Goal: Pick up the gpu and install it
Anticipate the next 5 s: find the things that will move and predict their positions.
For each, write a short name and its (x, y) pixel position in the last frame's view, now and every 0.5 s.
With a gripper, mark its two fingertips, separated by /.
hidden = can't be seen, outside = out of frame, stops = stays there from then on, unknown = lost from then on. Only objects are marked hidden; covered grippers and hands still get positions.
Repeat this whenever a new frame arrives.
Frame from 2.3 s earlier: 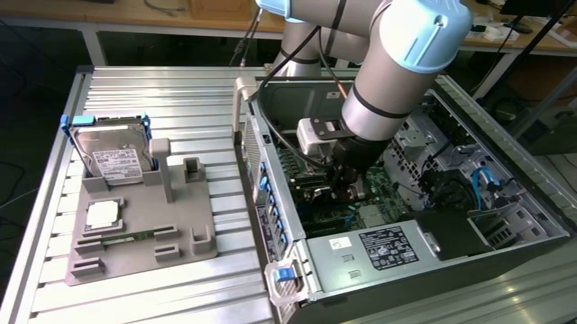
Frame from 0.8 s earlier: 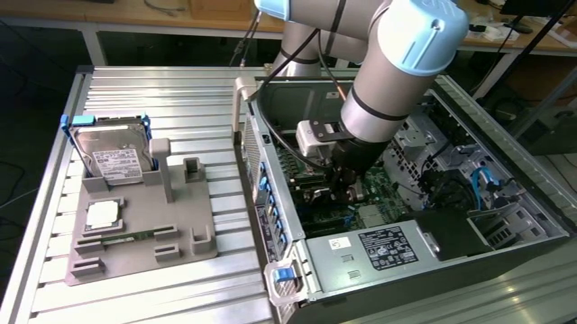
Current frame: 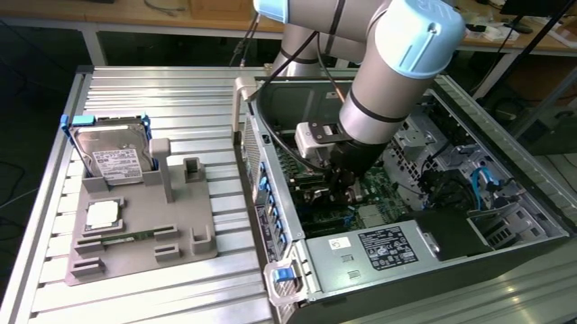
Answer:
gripper: (322, 193)/(326, 201) (321, 194)/(325, 202) (321, 195)/(324, 204) (320, 195)/(323, 204) (321, 195)/(324, 203) (322, 193)/(325, 201) (322, 193)/(325, 201) (321, 195)/(324, 203) (325, 185)/(329, 197) (327, 185)/(327, 185) (310, 187)/(310, 187)

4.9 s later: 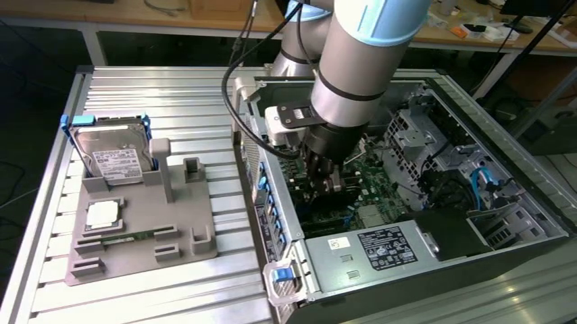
gripper: (310, 187)/(311, 187) (308, 187)/(308, 187) (307, 187)/(307, 188) (305, 190)/(305, 190) (305, 190)/(305, 191) (305, 190)/(305, 191) (305, 189)/(305, 189) (301, 189)/(301, 190) (294, 189)/(294, 189) (286, 189)/(286, 190) (285, 190)/(285, 190)

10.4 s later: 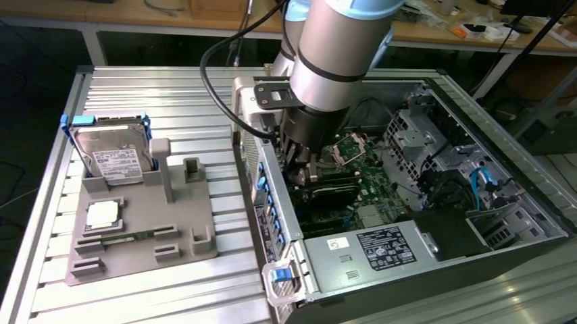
gripper: (288, 180)/(288, 181) (287, 179)/(287, 180) (284, 179)/(284, 179) (282, 178)/(282, 178) (282, 178)/(282, 178) (282, 176)/(282, 177) (284, 175)/(284, 176) (288, 175)/(288, 175) (290, 173)/(291, 173) (294, 172)/(294, 172) (294, 168)/(294, 169)

